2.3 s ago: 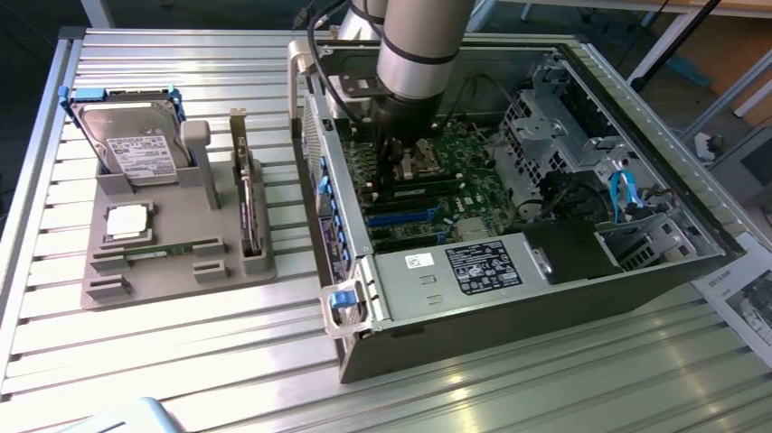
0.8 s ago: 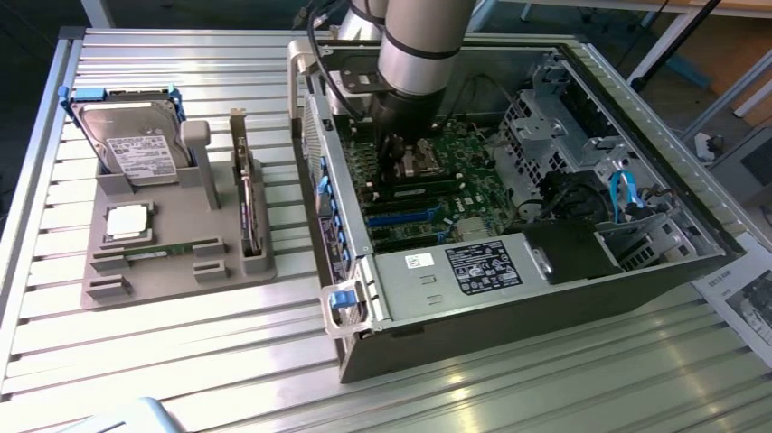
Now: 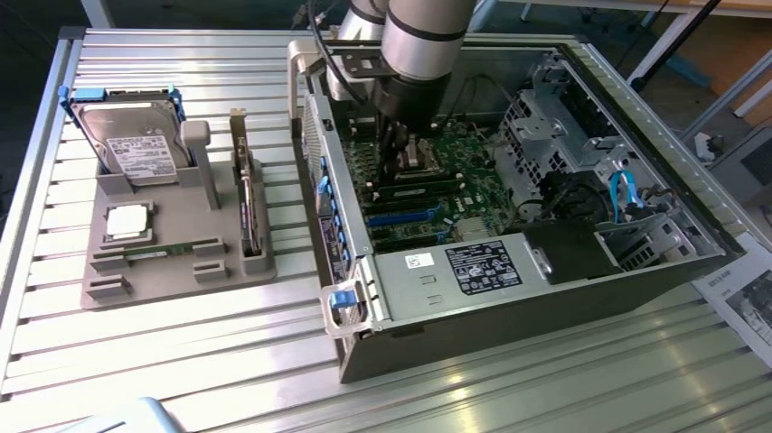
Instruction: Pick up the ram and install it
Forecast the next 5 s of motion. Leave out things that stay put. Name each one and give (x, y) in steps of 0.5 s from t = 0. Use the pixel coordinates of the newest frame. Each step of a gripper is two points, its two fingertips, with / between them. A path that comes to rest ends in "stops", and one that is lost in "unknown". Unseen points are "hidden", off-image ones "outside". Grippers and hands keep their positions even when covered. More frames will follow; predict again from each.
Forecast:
black robot gripper: (386, 182)/(386, 178) (387, 174)/(387, 171) (389, 169)/(389, 166) (391, 164)/(391, 160) (392, 158)/(392, 155) (393, 154)/(393, 150) (400, 154)/(400, 150) (411, 154)/(411, 150) (431, 153)/(431, 149) (451, 151)/(451, 148) (455, 151)/(455, 147)

